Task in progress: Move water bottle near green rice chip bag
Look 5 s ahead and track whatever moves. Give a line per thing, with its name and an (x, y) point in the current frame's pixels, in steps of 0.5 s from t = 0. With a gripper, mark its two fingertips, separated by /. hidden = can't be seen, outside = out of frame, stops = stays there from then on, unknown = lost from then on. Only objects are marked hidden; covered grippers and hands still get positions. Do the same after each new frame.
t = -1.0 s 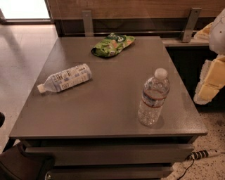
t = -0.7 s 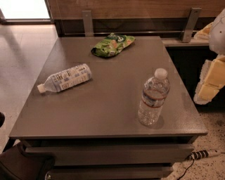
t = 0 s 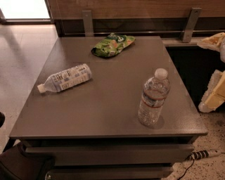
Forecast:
clear water bottle: (153, 98) (153, 98) (153, 98) (153, 98) (153, 98) (153, 98) (152, 96) (151, 94) (150, 95) (155, 90) (169, 76)
robot gripper with yellow fingers: (198, 44)/(202, 109) (200, 53)/(202, 118) (192, 54)/(193, 117) (181, 54)/(182, 114) (172, 56)/(174, 112) (161, 61)/(165, 114) (155, 68)/(155, 104) (151, 73)/(148, 94) (150, 73)/(147, 94) (155, 69)/(152, 89) (169, 56)/(166, 73)

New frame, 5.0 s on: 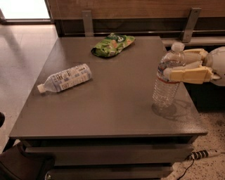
clear water bottle: (169, 76) (188, 49) (194, 28) (188, 16) (170, 17) (156, 23) (147, 30) (142, 33) stops
robot gripper with yellow fingers: (169, 56)/(166, 73) (189, 31)/(185, 46) (194, 12)/(190, 22) (185, 2)/(183, 10) (167, 5)/(165, 12) (153, 11)/(151, 18) (145, 17)/(142, 24) (140, 21)/(137, 28) (140, 22)/(137, 30) (138, 23)/(135, 31) (138, 24)/(135, 31)

